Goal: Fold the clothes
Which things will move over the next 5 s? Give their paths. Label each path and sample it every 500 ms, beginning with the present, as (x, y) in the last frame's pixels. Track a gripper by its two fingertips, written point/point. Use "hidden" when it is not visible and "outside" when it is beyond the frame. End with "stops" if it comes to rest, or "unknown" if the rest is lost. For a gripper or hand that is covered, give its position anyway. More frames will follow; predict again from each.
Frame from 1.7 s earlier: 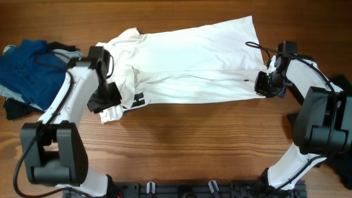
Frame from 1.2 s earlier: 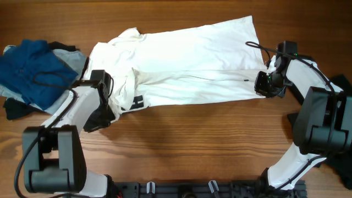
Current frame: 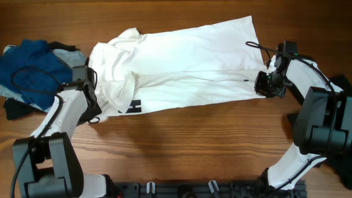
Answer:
white t-shirt with black logo: (177, 71) (177, 71) (177, 71) (177, 71) (175, 74) (181, 78) (186, 80) stops
robot's left gripper: (80, 119)/(80, 119) (95, 126)/(107, 120) (94, 128)/(112, 119) (88, 120)/(105, 112) (89, 121)/(89, 121) (70, 127)/(73, 126) (87, 111)/(97, 105) (93, 110)/(103, 104) (93, 110)/(103, 104) (93, 110)/(103, 104) (94, 97)/(104, 91)
robot's right gripper: (258, 93)/(260, 93) (260, 95)/(262, 96) (261, 95)/(263, 96) (261, 95)/(263, 96) (261, 95)/(263, 96) (273, 110)/(273, 110) (266, 95)/(277, 101) (260, 91)/(270, 101) (257, 88)/(264, 98) (261, 89)/(261, 89) (266, 81)/(268, 82)

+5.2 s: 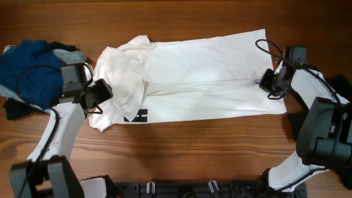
white t-shirt with black logo: (186, 80) (190, 86) (192, 95) (191, 96) (191, 96) (191, 96) (191, 96) (191, 96) (191, 97) (187, 104) (187, 104)
robot's left gripper: (99, 92)/(108, 87) (111, 110)/(121, 106) (104, 82)/(127, 73) (107, 49)/(127, 40) (122, 56)/(135, 56) (129, 59)/(129, 59) (131, 52)/(131, 52) (131, 55)/(131, 55) (122, 52)/(122, 52) (109, 72)/(112, 70) (122, 66)/(136, 61)
robot's right gripper: (263, 87)/(266, 88) (268, 107)/(268, 107) (271, 85)/(283, 93) (271, 77)/(285, 84) (271, 77)/(285, 84) (269, 81)/(281, 87) (270, 47)/(285, 52) (265, 47)/(277, 51) (278, 55)/(278, 56) (288, 76)/(289, 76) (289, 74)/(289, 74)

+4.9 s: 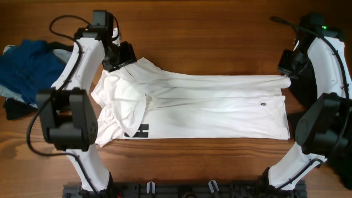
white t-shirt with black logo: (187, 104) (188, 103) (192, 113) (193, 118) (193, 118) (193, 118) (194, 116) (204, 107) (194, 111) (185, 112) (185, 111)
robot's left gripper: (121, 66)/(135, 60) (124, 63)/(124, 63) (104, 92)/(104, 92) (113, 114)/(113, 114) (112, 107)/(118, 105) (108, 115)/(114, 111) (107, 110)/(113, 106) stops
robot's right gripper: (289, 75)/(289, 75) (289, 74)/(289, 74) (288, 81)/(289, 82) (295, 98)/(300, 100) (279, 91)/(289, 94) (266, 105)/(284, 111) (268, 108)/(271, 109) (291, 82)/(291, 82) (247, 91)/(247, 91) (206, 97)/(215, 96) (220, 106)/(231, 106)

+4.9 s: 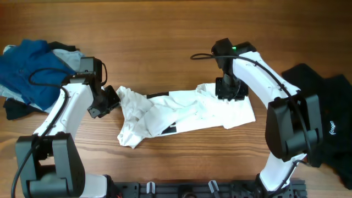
robot's left gripper: (107, 110)/(114, 105) (107, 110)/(114, 105) (107, 110)/(114, 105) (107, 110)/(114, 105) (109, 115)/(120, 108) (120, 120)/(131, 112) (120, 118)/(131, 111) (120, 118)/(131, 110) (120, 118)/(131, 110) (120, 118)/(131, 110) (125, 118)/(137, 109)
robot's right gripper: (224, 100)/(235, 100) (201, 115)/(205, 115) (198, 103)/(203, 102) (201, 100)/(202, 100) (204, 101)/(210, 101) (199, 106)/(199, 106) (196, 100)/(208, 99) (200, 106)/(202, 106) (194, 102)/(195, 102) (214, 115)/(216, 115) (199, 106)/(205, 106)

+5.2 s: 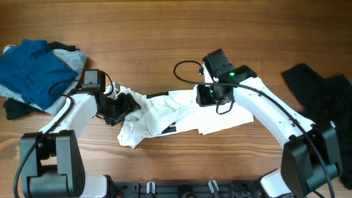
white t-shirt with black logo: (185, 112) (185, 112) (185, 112) (183, 110) (184, 109) (186, 109) (158, 101) (176, 105) (176, 102) (180, 103) (189, 103)
robot's left gripper: (126, 116)/(138, 107) (126, 116)/(139, 107) (126, 116)/(139, 107) (126, 116)/(139, 107) (125, 116)/(140, 105) (137, 114)/(138, 113) (130, 84)/(130, 84) (187, 94)/(188, 94) (135, 64)/(148, 59) (149, 90)/(164, 85) (153, 94)/(168, 90)
robot's right gripper: (197, 101)/(207, 100) (201, 110)/(201, 110) (201, 109)/(202, 109) (196, 99)/(196, 99) (212, 96)/(219, 96) (226, 92)/(235, 93) (238, 90)/(246, 92) (235, 91)/(244, 92) (197, 79)/(209, 75) (202, 90)/(203, 90) (230, 106)/(239, 107)

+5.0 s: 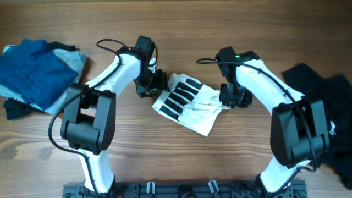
white t-shirt with black logo: (189, 103) (189, 103) (189, 104) (189, 105) (189, 105) (190, 106) (191, 106) (191, 105) (190, 103) (182, 96) (163, 79)
robot's left gripper: (153, 94)/(168, 90) (153, 94)/(168, 90) (153, 95)/(168, 90) (153, 95)/(168, 90) (150, 88)/(169, 82) (163, 89)/(183, 91) (155, 117)/(176, 113) (155, 86)/(166, 84) (162, 121)/(165, 120) (145, 82)/(167, 76) (191, 93)/(194, 93)
robot's right gripper: (230, 106)/(239, 107) (185, 102)/(195, 99) (216, 124)/(226, 123) (199, 116)/(206, 115) (215, 106)/(228, 106) (204, 117)/(214, 117) (216, 79)/(229, 78) (201, 116)/(209, 115) (214, 97)/(225, 96) (218, 89)/(238, 87) (218, 91)/(239, 90)

